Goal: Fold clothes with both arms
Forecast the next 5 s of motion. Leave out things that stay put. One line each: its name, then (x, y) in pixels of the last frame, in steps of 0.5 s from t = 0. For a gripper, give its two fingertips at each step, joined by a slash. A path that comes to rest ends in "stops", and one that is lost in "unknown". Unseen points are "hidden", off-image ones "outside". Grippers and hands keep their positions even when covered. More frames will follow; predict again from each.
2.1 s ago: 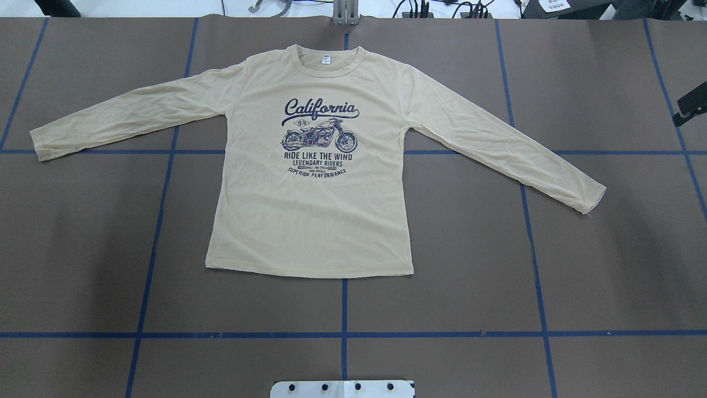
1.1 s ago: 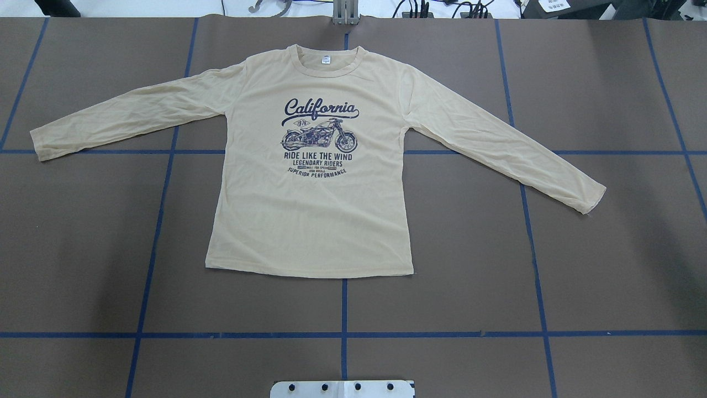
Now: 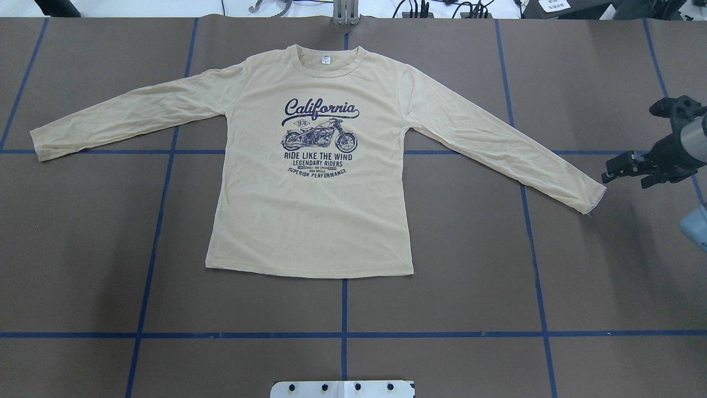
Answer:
cream long-sleeve printed shirt: (316, 157) (316, 157) (316, 157) (316, 157) (315, 157) (313, 156) (307, 156) (302, 157) stops
robot's right gripper: (605, 179)/(642, 184) (585, 183)/(620, 189) (588, 187)/(617, 191) (595, 191)/(608, 193) (606, 168)/(606, 168) (527, 108)/(527, 108) (384, 65)/(384, 65) (277, 42)/(277, 43) (234, 61)/(235, 62) (193, 39)/(217, 53) (226, 27)/(269, 56)

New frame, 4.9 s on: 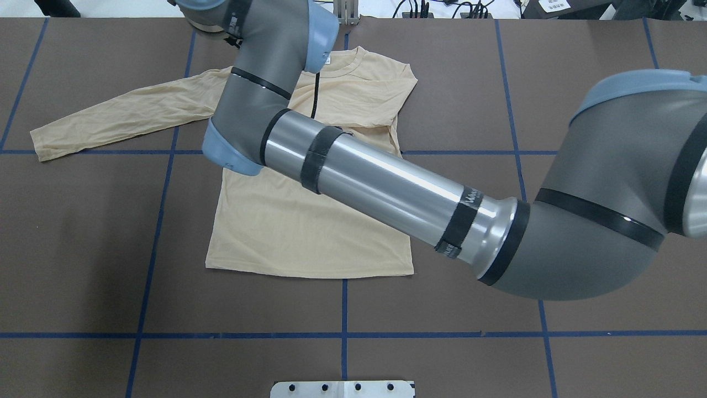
cream long-sleeve printed shirt: (298, 159) (298, 159) (298, 159) (298, 159) (298, 159) (298, 159) (299, 159) (305, 161) (312, 165) stops
robot's left gripper: outside outside/(17, 122) (11, 118)/(27, 123) (26, 129)/(36, 132) (31, 135)/(41, 137) (39, 134)/(40, 134) (74, 105)/(74, 105) (197, 84)/(197, 84) (338, 104)/(339, 104) (392, 125)/(393, 124) (400, 125)/(415, 116)
robot's right gripper: (197, 19)/(240, 47) (323, 63)/(363, 88) (406, 96)/(445, 116) (427, 103)/(466, 122) (427, 104)/(466, 123) (427, 104)/(466, 124) (451, 114)/(491, 133) (490, 129)/(530, 144) (503, 130)/(543, 146) stops

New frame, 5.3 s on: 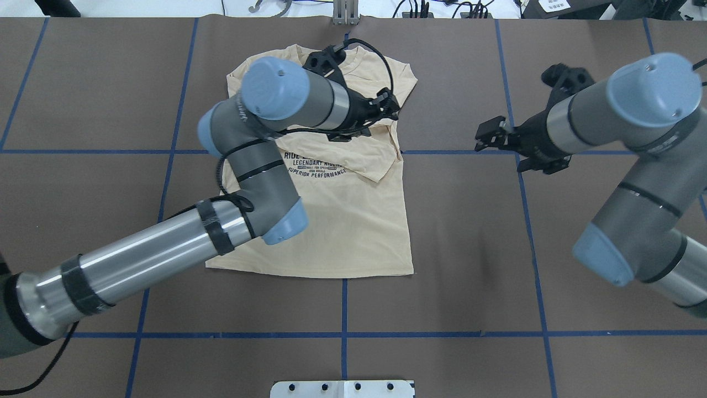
robot's left gripper: (370, 130)/(396, 115) (309, 132)/(333, 121) (300, 132)/(324, 121) (299, 132)/(323, 121) (296, 133)/(320, 122) stops
robot's right gripper: (479, 148)/(518, 166) (410, 219)/(446, 244) (389, 246)/(422, 271) (392, 253)/(422, 276) (394, 256)/(419, 275) (399, 261)/(405, 266) (403, 263)/(403, 263) (398, 259)/(409, 267) (392, 256)/(420, 276) (393, 257)/(418, 274) (402, 263)/(407, 267)

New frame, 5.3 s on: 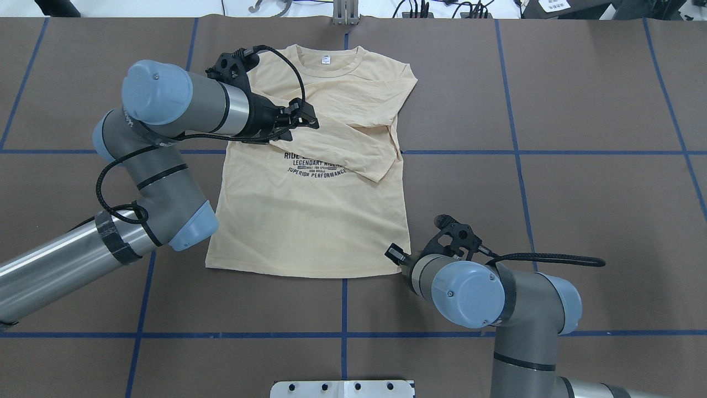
cream long-sleeve printed shirt: (316, 166) (316, 166) (316, 166) (316, 166) (316, 166) (316, 166) (316, 166) (315, 166) (316, 173) (322, 193) (328, 198)
robot's left gripper: (292, 136)/(316, 125) (251, 166)/(276, 155) (207, 212)/(232, 203) (206, 246)/(230, 237) (212, 260)/(233, 252) (207, 264)/(229, 255) (208, 265)/(227, 257) (214, 266)/(220, 263) (216, 277)/(216, 277) (224, 297)/(225, 297) (235, 316)/(235, 316)
robot's right gripper: (404, 263)/(405, 264) (408, 261)/(409, 262) (409, 263)/(410, 263) (408, 264)/(409, 265) (407, 264)/(408, 265) (407, 265)/(408, 266) (407, 266)/(408, 266) (404, 271)/(405, 271) (404, 270)/(405, 271) (420, 290)/(421, 290) (429, 309)/(431, 310)

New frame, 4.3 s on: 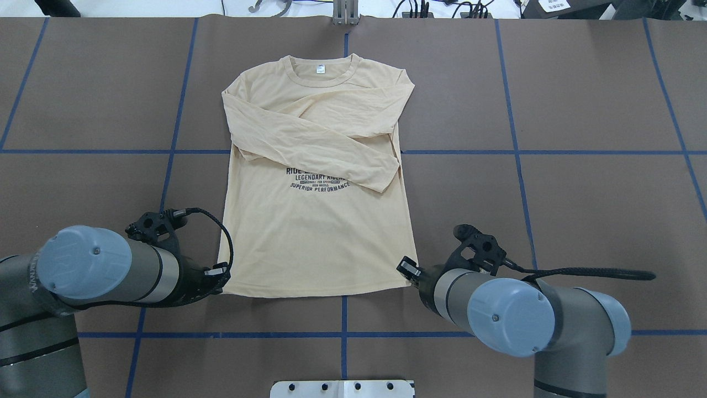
cream long-sleeve printed shirt: (317, 180) (328, 205) (329, 188) (331, 166) (329, 153) (328, 149) stops
robot's left gripper: (220, 288)/(220, 288) (232, 313)/(232, 313) (242, 281)/(242, 281) (245, 175)/(245, 174) (236, 117)/(236, 117) (242, 102)/(242, 102) (240, 102)/(240, 102) (235, 102)/(235, 102) (233, 102)/(233, 102) (219, 89)/(228, 84) (220, 75)/(232, 69)
robot's right gripper: (412, 277)/(413, 278) (428, 311)/(429, 312) (424, 276)/(425, 276) (435, 171)/(436, 172) (425, 123)/(426, 124) (414, 111)/(415, 112) (413, 106)/(414, 107) (416, 102)/(417, 103) (408, 96)/(419, 101) (401, 74)/(429, 88) (407, 117)/(436, 134)

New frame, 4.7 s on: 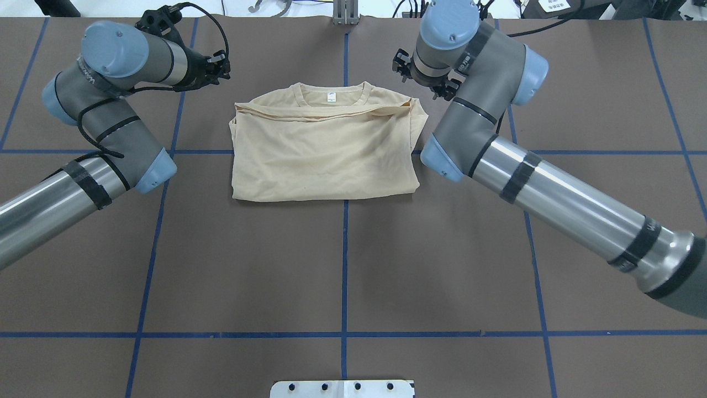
cream long-sleeve printed shirt: (327, 145) (327, 145) (327, 145) (327, 145) (327, 145) (331, 149) (351, 187) (376, 235) stops
robot's left gripper: (219, 81)/(229, 75) (220, 73)/(232, 65) (215, 70)/(228, 63) (204, 74)/(217, 66) (201, 73)/(214, 66) (201, 75)/(214, 67) (214, 77)/(227, 69) (226, 118)/(239, 108) (239, 192)/(256, 182) (256, 211)/(273, 202) (258, 217)/(275, 209)
robot's right gripper: (406, 82)/(434, 97) (406, 144)/(434, 162) (404, 169)/(428, 192) (404, 179)/(426, 200) (406, 181)/(419, 196) (414, 190)/(415, 190) (423, 273)/(424, 273) (416, 339)/(435, 352) (413, 249)/(448, 278) (431, 166)/(464, 194) (434, 158)/(467, 185)

